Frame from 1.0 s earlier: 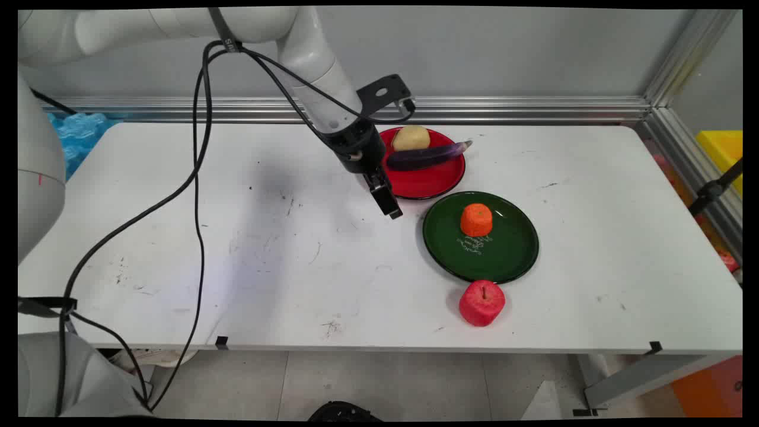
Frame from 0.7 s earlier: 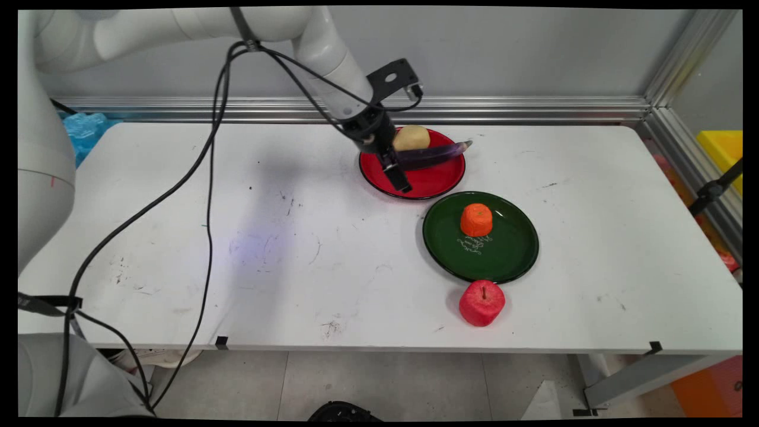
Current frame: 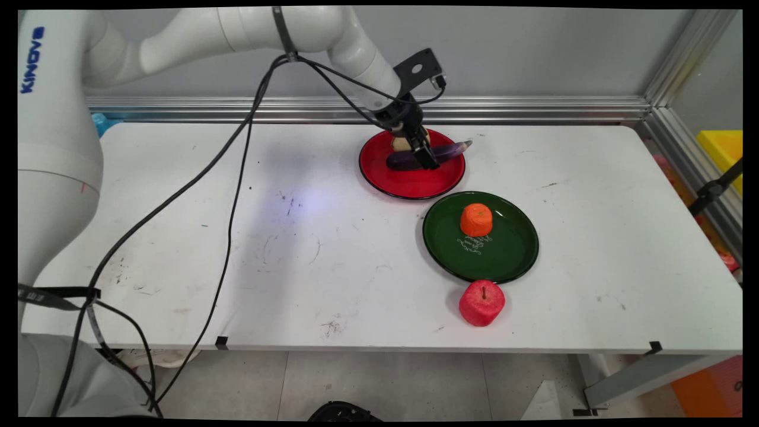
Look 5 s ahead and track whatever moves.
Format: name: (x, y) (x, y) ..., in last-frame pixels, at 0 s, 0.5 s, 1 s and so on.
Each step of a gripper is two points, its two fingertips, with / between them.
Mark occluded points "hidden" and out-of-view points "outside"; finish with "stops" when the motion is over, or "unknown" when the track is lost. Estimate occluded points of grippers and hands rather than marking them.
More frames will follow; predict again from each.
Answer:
purple eggplant: (426, 157) (426, 157) (426, 157) (426, 157) (426, 163) (430, 157) (448, 159) (484, 180) (507, 208) (508, 223) (508, 233)
black robot gripper: (432, 167)/(425, 145) (440, 166)/(432, 144) (440, 170)/(433, 147) (440, 172)/(433, 150) (438, 170)/(435, 159) (444, 164)/(441, 153) (464, 165)/(460, 153) (505, 187)/(500, 174) (529, 213)/(524, 200) (529, 230)/(524, 216) (528, 240)/(524, 226)

